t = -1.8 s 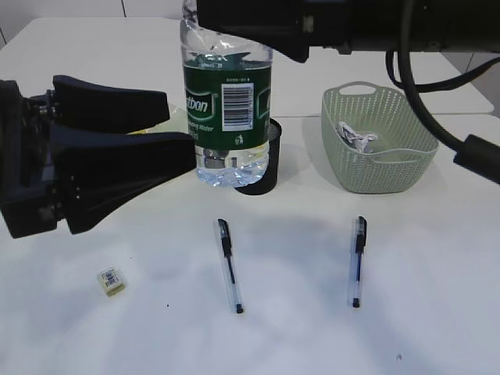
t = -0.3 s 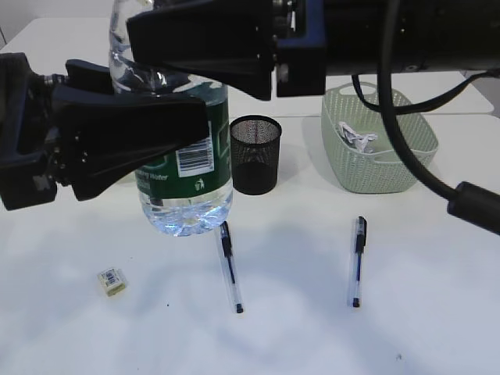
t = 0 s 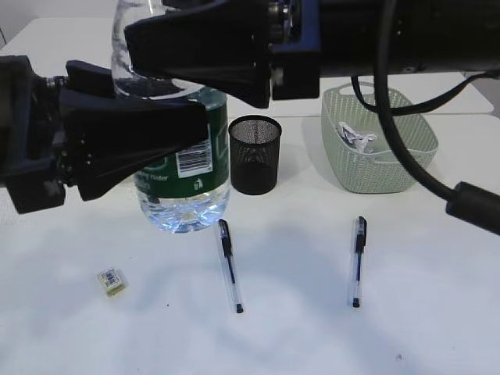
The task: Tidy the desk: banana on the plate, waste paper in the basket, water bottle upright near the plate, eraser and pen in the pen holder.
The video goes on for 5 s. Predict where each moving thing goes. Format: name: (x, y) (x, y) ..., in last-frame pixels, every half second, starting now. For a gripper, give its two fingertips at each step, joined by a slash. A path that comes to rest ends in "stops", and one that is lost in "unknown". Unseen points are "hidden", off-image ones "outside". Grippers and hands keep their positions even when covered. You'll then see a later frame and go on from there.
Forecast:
clear water bottle with green label: (173, 95) (146, 90) (96, 75) (88, 83) (86, 66) (123, 115) (138, 138) (151, 160) (155, 172) (151, 175) (147, 179)
robot's left gripper: (187, 98)/(200, 119) (160, 93)/(179, 111) (103, 73)/(124, 85) (91, 85)/(114, 96) (85, 58)/(111, 72) (128, 119)/(149, 130) (144, 149)/(165, 159) (158, 165)/(177, 175) (159, 168)/(178, 178) (159, 168)/(179, 179) (155, 170)/(181, 184)
robot's right gripper: (137, 24)/(166, 1) (165, 47)/(204, 24) (245, 166)/(278, 140) (382, 216)/(421, 184) (397, 208)/(440, 182) (409, 207)/(453, 184) (410, 209)/(454, 186) stops

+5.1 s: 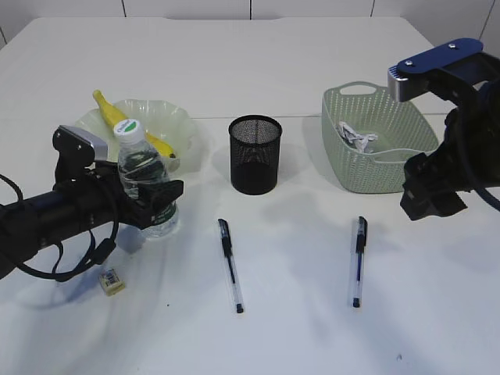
robot's left gripper: (155, 170)/(182, 185) (151, 155)/(179, 169) (144, 121)/(174, 137) (125, 77)/(159, 92) (49, 59)/(89, 63) outside/(33, 95) outside outside/(28, 205) (63, 232)/(112, 216) (63, 264)/(110, 241) (78, 282)/(121, 257)

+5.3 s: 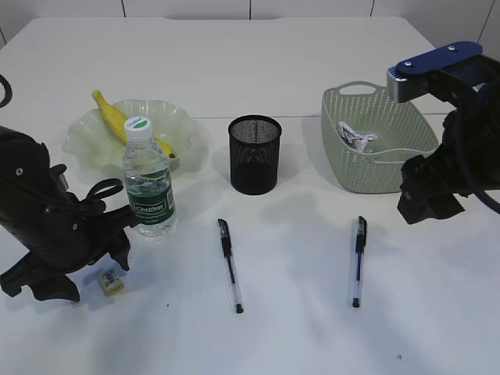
small yellow eraser with barcode: (111, 281) (111, 281) (104, 286) (98, 289) (91, 289) (81, 256) (74, 200) (100, 101) (160, 59) (226, 66) hidden
robot's left gripper: (83, 291)/(124, 266) (92, 290)/(129, 265) (90, 296)/(122, 275) (88, 300)/(110, 287) (89, 300)/(104, 291) (77, 261)/(93, 253) (67, 206)/(84, 201) (91, 99)/(107, 97) (177, 38)/(192, 38) (235, 48)/(248, 48) (261, 66)/(273, 67)

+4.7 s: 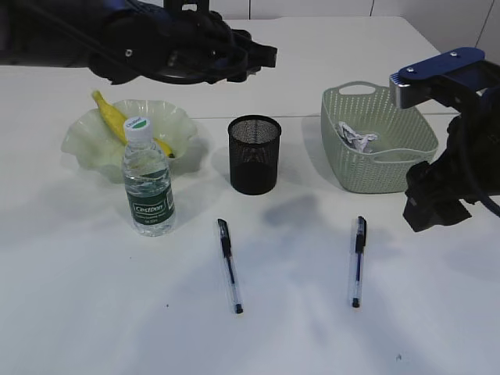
small yellow eraser with barcode: (250, 68) hidden (273, 85) (267, 88) hidden (245, 173) stops
robot's left gripper: (248, 58)/(260, 58) (264, 72)/(276, 72) (275, 88)/(287, 89) (263, 95)/(274, 96) (257, 98)/(274, 100) (255, 98)/(275, 101) (235, 68)/(257, 72) (192, 44)/(217, 44) (89, 75)/(116, 73) (5, 85)/(34, 84) outside
robot's right gripper: (415, 221)/(459, 197) (415, 221)/(460, 197) (415, 221)/(460, 197) (416, 221)/(460, 197) (417, 221)/(461, 196) (417, 221)/(461, 196) (417, 221)/(461, 196) (417, 221)/(461, 196) (420, 225)/(464, 201) (408, 237)/(454, 216) (403, 236)/(452, 220)

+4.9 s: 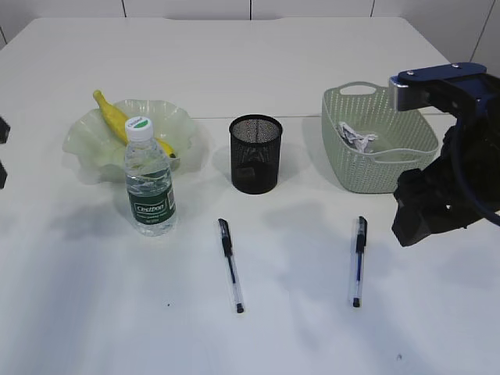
clear pen with black cap: (359, 262) (359, 262) (359, 262) (359, 262) (359, 262) (359, 262) (359, 262) (359, 262) (359, 262) (361, 255) (363, 244)
robot's left gripper: outside/(1, 169) outside outside outside outside stops
robot's right gripper: (404, 237)/(452, 220) (387, 227)/(439, 221) (346, 228)/(394, 226) (350, 241)/(396, 245) (342, 227)/(385, 235) (337, 241)/(379, 250) (335, 244)/(376, 253) (336, 246)/(375, 254) (348, 249)/(371, 253) (357, 250)/(361, 251) (358, 246)/(362, 247)

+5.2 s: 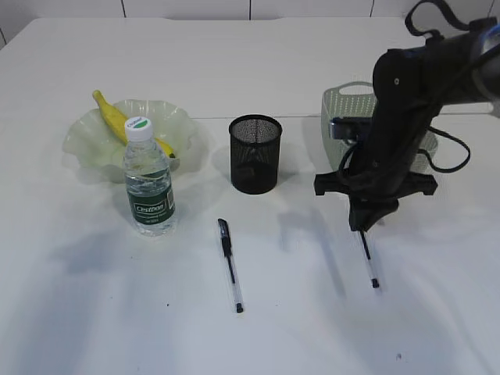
clear pen with black cap: (364, 241) (340, 229) (329, 187) (299, 126) (272, 81) (269, 79) (270, 85) (267, 92) (264, 107) (256, 123) (248, 137)
robot's right gripper: (356, 229)/(359, 229) (328, 207)/(331, 206) (329, 186)/(332, 185) (294, 113)/(297, 113) (271, 76)/(274, 75) (258, 59)/(261, 58) (275, 74)/(278, 73) (266, 82)/(268, 81) (267, 95)/(271, 93) (262, 97)/(275, 93) (265, 95)/(278, 91)

